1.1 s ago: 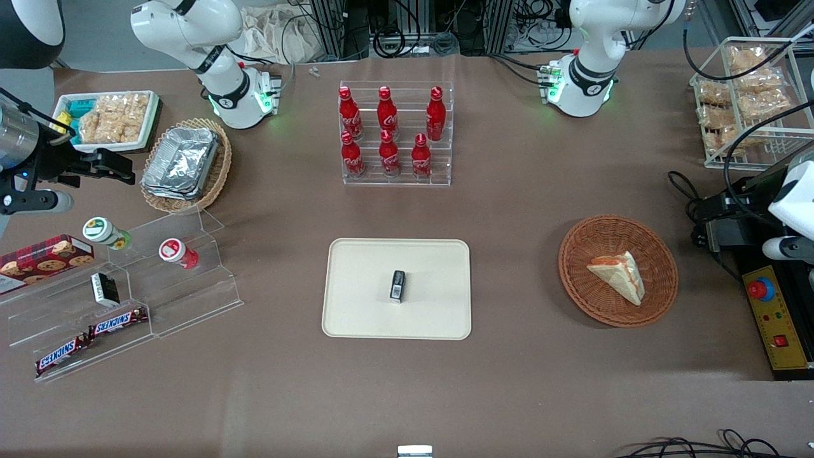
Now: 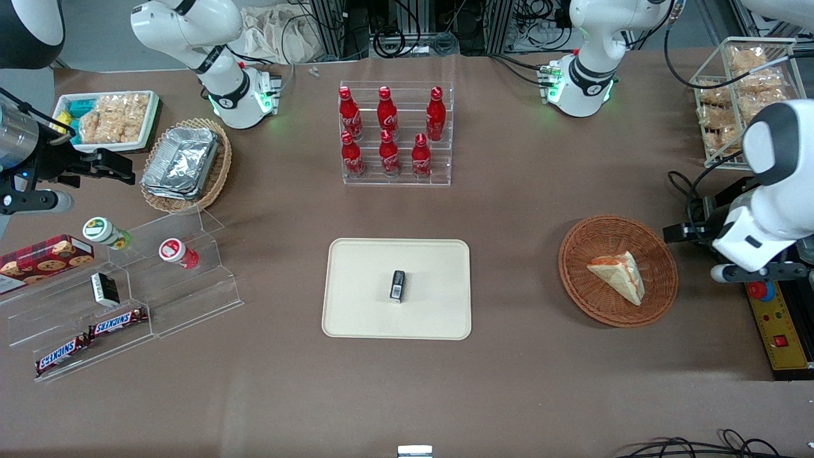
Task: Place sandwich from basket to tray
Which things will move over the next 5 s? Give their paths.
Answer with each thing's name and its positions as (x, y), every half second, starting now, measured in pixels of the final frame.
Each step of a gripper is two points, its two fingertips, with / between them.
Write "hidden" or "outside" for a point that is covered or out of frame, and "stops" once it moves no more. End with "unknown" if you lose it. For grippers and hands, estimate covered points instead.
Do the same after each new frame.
triangular wrapped sandwich: (619, 276) (619, 276) (619, 276) (620, 274) (632, 259) (659, 247) (598, 247) (519, 263) (478, 284) (465, 285) (452, 286)
gripper: (668, 245)/(712, 242) (640, 260)/(673, 243) (630, 276)/(654, 253) (618, 278)/(638, 257) (635, 260)/(642, 252) (670, 244)/(676, 239) (604, 236)/(612, 234) (507, 243)/(514, 243) (464, 279)/(471, 279) (452, 280)/(458, 280) (446, 281)/(466, 281)

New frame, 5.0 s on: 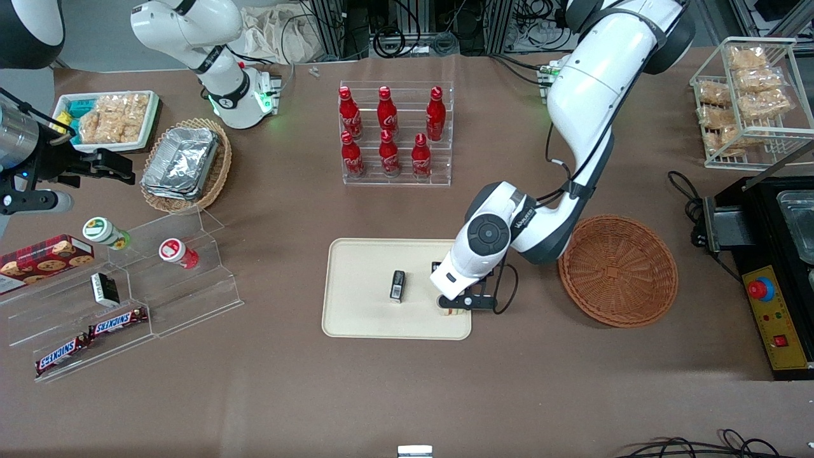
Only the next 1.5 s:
gripper: (446, 281)/(466, 281) (464, 272)/(503, 270) (551, 241)/(598, 242) (653, 218)/(708, 221)

